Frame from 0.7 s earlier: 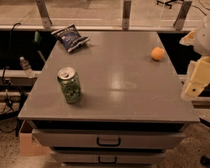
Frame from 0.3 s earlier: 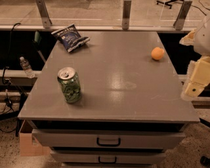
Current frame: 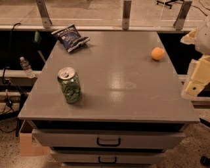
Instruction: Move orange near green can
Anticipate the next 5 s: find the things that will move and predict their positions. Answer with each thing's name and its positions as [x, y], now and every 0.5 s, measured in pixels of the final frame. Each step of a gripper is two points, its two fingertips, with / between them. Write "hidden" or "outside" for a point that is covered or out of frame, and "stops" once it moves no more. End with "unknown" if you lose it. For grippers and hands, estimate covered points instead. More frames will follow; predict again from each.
orange: [158, 53] [158, 53] [158, 53] [158, 53] [157, 53] [155, 52] [154, 51] [146, 54] [138, 56] [115, 63] [96, 66]
robot gripper: [181, 41]/[185, 96] [186, 36]/[179, 81] [181, 34]/[168, 68] [168, 45]/[159, 63] [161, 48]/[155, 60] [158, 48]/[153, 59] [155, 47]/[152, 57] [147, 50]/[145, 60] [139, 52]/[137, 63] [115, 57]/[114, 71] [96, 59]/[96, 74]

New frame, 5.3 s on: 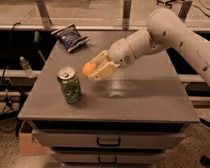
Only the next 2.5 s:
orange: [90, 70] [89, 75] [89, 80] [88, 82] [87, 85] [87, 85]
robot gripper: [90, 63]/[90, 78] [88, 68]/[89, 83] [87, 72]/[90, 88] [86, 71]/[92, 91] [88, 62]/[100, 96] [103, 47]/[110, 81]

